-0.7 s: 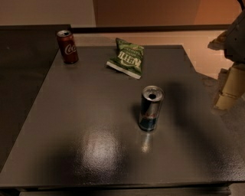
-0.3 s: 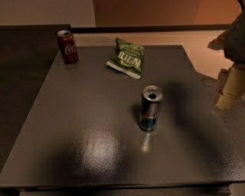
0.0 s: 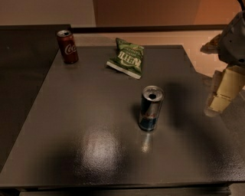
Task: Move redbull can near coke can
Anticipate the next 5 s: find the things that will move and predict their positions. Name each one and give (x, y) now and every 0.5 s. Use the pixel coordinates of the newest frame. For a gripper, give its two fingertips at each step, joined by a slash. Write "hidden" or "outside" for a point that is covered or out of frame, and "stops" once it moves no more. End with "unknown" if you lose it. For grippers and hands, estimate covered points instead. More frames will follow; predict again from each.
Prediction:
Red Bull can: (151, 109) (151, 109) (151, 109) (150, 109) (149, 109) (149, 103) (136, 88) (119, 73) (100, 69) (83, 66) (76, 61)
robot gripper: (209, 114)/(201, 50) (190, 122)/(179, 61) (173, 131)/(160, 70) (158, 133)/(146, 80) (144, 121)/(139, 92) (140, 109)/(136, 87) (126, 90)/(123, 72) (107, 73)/(106, 57) (86, 66)/(87, 50) (67, 61)/(71, 47) (62, 56)/(65, 42)

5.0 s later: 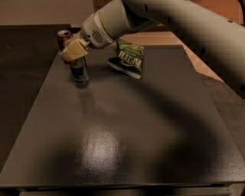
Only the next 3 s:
Red Bull can: (76, 61) (85, 59) (88, 54) (88, 50) (84, 49) (82, 51) (82, 53)
robot gripper: (62, 56)/(65, 42) (71, 52)/(74, 40) (76, 47)/(79, 37) (76, 43)/(79, 33) (72, 42)/(75, 33) (69, 45)/(73, 35) (67, 49)/(73, 36)

